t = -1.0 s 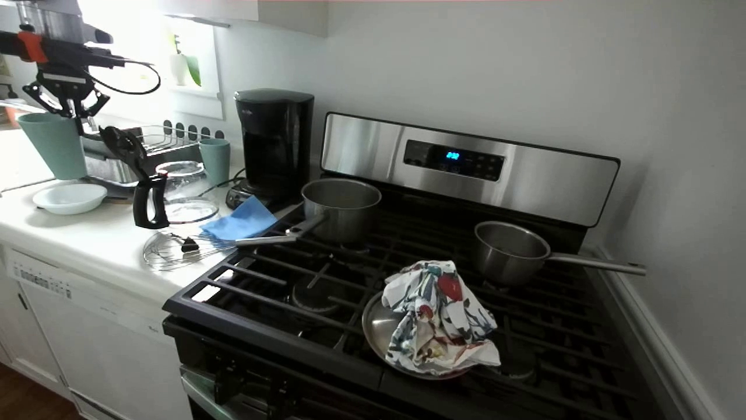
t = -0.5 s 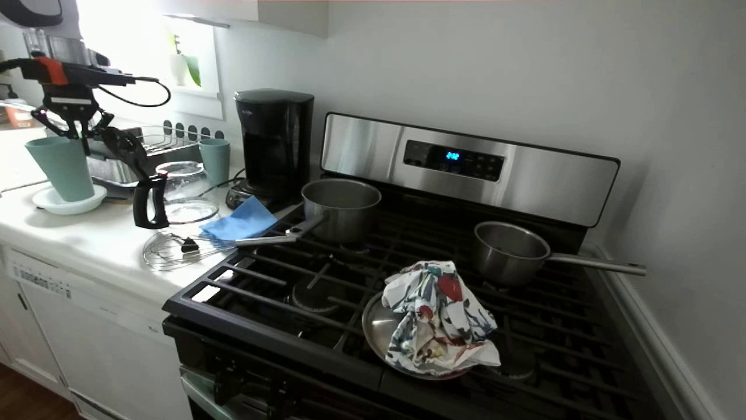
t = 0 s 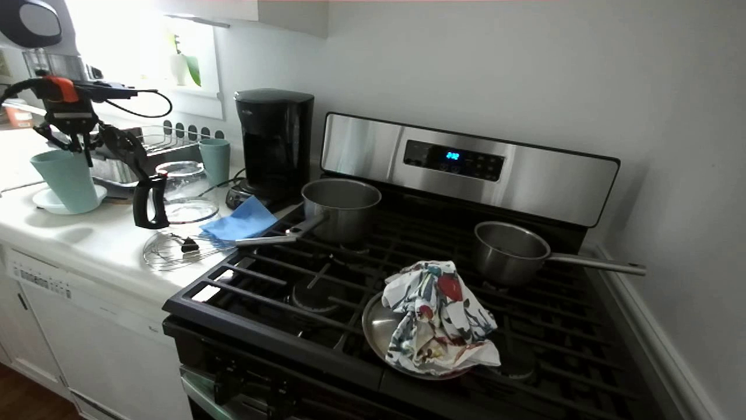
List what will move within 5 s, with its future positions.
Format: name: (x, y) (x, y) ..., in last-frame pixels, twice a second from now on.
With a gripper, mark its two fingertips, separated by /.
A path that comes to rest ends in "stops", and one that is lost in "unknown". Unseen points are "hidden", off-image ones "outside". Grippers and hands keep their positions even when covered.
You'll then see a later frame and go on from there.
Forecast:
teal plastic cup: (66, 181) (71, 195) (74, 199) stops
black hinged coffee carafe lid: (125, 148) (125, 148) (125, 148) (125, 148) (125, 148) (125, 148) (125, 148) (125, 148) (125, 148) (126, 148) (142, 155)
gripper: (89, 167)/(87, 167) (92, 182)/(90, 182) (93, 185)/(91, 185) (109, 181)/(89, 185) (121, 158)/(77, 164) (119, 133)/(67, 135) (123, 105)/(74, 109) (126, 109)/(95, 113) (108, 122)/(102, 122) (99, 134)/(99, 134) (121, 137)/(121, 137)

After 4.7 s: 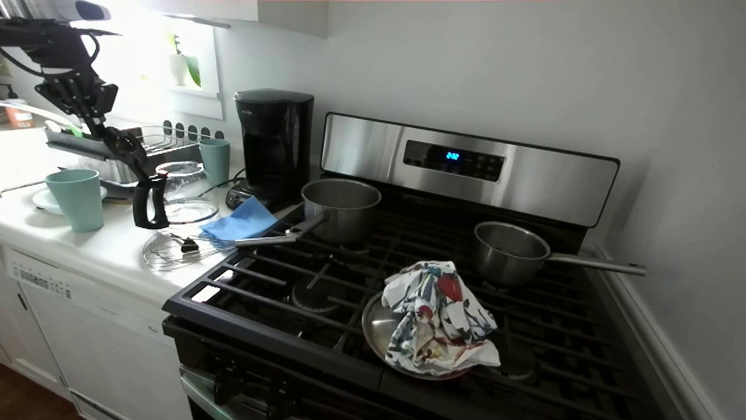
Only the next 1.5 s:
black hinged coffee carafe lid: (126, 148) (149, 158) (173, 168) (176, 169)
gripper: (103, 137)/(102, 137) (131, 137)/(130, 137) (148, 143)/(147, 143) (155, 137)/(149, 137)

